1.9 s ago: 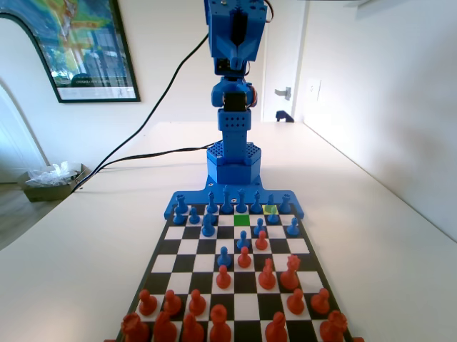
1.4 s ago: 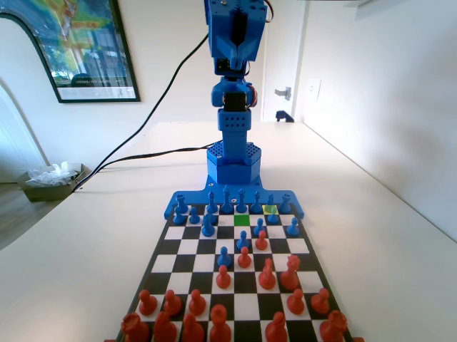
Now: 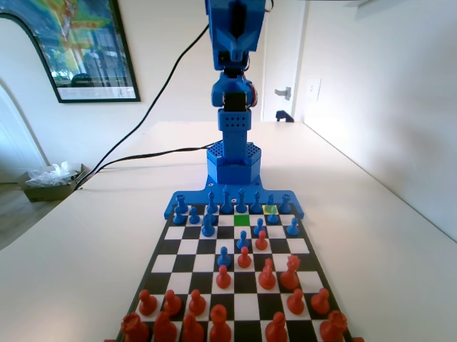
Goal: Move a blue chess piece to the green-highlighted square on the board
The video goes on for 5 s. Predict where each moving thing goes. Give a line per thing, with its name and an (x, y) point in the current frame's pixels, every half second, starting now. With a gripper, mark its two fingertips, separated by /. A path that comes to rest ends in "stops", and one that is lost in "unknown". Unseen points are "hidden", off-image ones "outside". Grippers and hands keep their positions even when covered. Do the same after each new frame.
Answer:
gripper: (231, 73)/(231, 73) (249, 69)/(249, 69) (269, 116)/(272, 116) (267, 171)/(271, 173) (265, 196)/(269, 197) (266, 201)/(270, 203) (266, 199)/(271, 201) (265, 202)/(271, 203) (266, 205)/(273, 207) (266, 208)/(273, 210) (265, 209)/(272, 211)

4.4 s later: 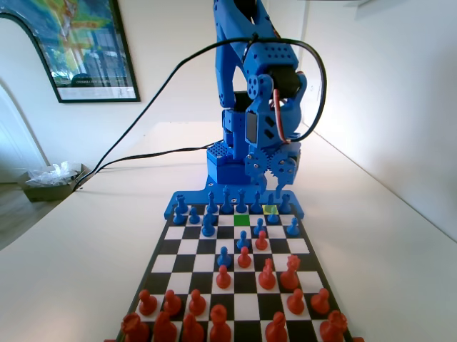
blue chess knight: (271, 204) (271, 204) (271, 204) (271, 204) (271, 204) (271, 204) (271, 204) (270, 200) (265, 193) (248, 199) (243, 205)
gripper: (266, 208)/(273, 210) (264, 209)/(272, 211) (268, 210)/(275, 211) (267, 210)/(273, 211) (265, 212)/(271, 214) (267, 213)/(270, 214) (267, 212)/(268, 213) (267, 204)/(268, 204) (259, 200)/(260, 200) (241, 208)/(243, 209) (238, 215)/(239, 215)

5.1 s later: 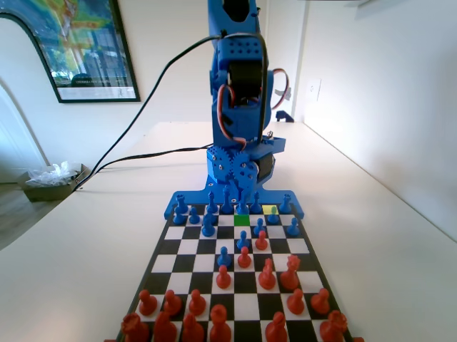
gripper: (238, 215)/(239, 215) (236, 220)/(237, 220) (236, 221)/(237, 221) (234, 222)/(235, 223) (235, 222)/(236, 223) (236, 223)/(238, 225) (235, 220)/(240, 222) (244, 211)/(247, 213) (263, 148)/(263, 148) (264, 82)/(264, 82) (247, 99)/(247, 99)

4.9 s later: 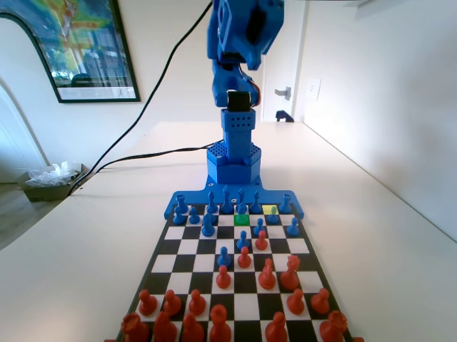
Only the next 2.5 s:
gripper: (248, 93)/(248, 93) (242, 95)/(242, 95) (232, 84)/(232, 84) stops

